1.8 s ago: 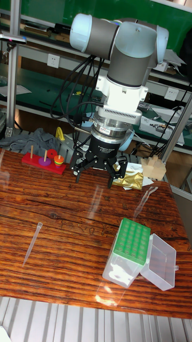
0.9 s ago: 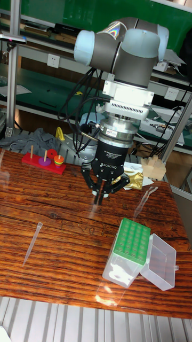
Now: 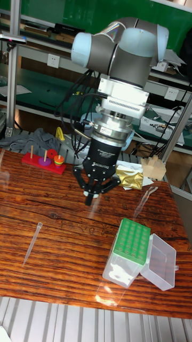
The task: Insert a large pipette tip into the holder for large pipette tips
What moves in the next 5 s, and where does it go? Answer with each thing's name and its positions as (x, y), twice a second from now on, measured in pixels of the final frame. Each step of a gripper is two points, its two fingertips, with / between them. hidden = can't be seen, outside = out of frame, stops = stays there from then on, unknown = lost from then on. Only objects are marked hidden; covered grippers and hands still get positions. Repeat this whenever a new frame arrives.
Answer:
black two-finger gripper: (87, 205)/(89, 206) (62, 203)/(64, 204) (41, 205)/(43, 206) (34, 206)/(36, 207) (31, 206)/(33, 207) (30, 203)/(33, 204) (29, 201)/(32, 202) (28, 200)/(30, 201) (30, 201)/(32, 202) (32, 204)/(35, 205) (33, 203)/(35, 204)

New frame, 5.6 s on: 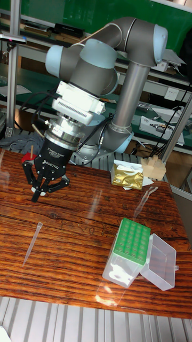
black two-finger gripper: (33, 201)/(35, 202) (31, 205)/(33, 206) (29, 209)/(31, 210) (26, 213)/(29, 214) (21, 215)/(24, 216) (17, 216)/(19, 217) (10, 216)/(13, 217) (8, 226)/(10, 227) (20, 232)/(22, 233) (33, 239)/(35, 240) (31, 236)/(34, 238)

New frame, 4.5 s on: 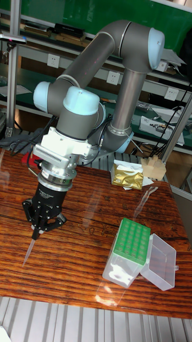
black two-finger gripper: (33, 239)/(35, 240) (31, 236)/(34, 238) (29, 234)/(33, 236) (27, 233)/(32, 235) (29, 235)/(34, 237) (31, 237)/(35, 239) (34, 236)/(38, 237) (36, 234)/(40, 235) (37, 231)/(40, 232) (37, 229)/(40, 230) (37, 227)/(39, 228)

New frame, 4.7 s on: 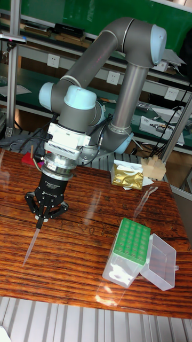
black two-finger gripper: (37, 228)/(40, 229) (36, 227)/(39, 228) (35, 226)/(39, 228) (33, 226)/(38, 227) (32, 226)/(39, 227) (33, 224)/(40, 226) (33, 224)/(40, 226) (31, 224)/(40, 226) (31, 224)/(41, 227) (32, 225)/(42, 227) (32, 226)/(42, 228)

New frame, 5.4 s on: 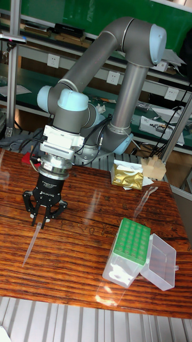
large translucent pipette tip: (32, 244) (32, 244) (32, 244) (32, 244) (32, 244) (31, 244) (30, 243) (29, 243) (29, 242) (28, 240) (26, 236)
black two-finger gripper: (32, 226)/(42, 228) (33, 227)/(42, 229) (33, 228)/(42, 230) (33, 228)/(42, 230) (32, 228)/(41, 230) (32, 228)/(40, 230) (32, 228)/(38, 230) (32, 228)/(38, 229) (31, 227)/(38, 229) (30, 224)/(37, 226) (29, 220)/(35, 222)

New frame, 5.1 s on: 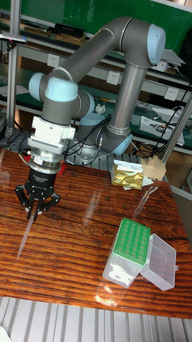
large translucent pipette tip: (26, 235) (34, 230) (42, 225) (48, 219) (49, 213) (41, 212) (37, 212) (35, 212) (38, 204) (45, 190) (51, 177)
black two-finger gripper: (28, 219)/(35, 221) (35, 214)/(42, 215) (42, 208)/(49, 209) (48, 202)/(55, 203) (49, 196)/(56, 197) (42, 196)/(49, 197) (38, 195)/(45, 197) (37, 195)/(43, 196) (40, 187)/(46, 188) (45, 174)/(52, 175) (51, 160)/(58, 162)

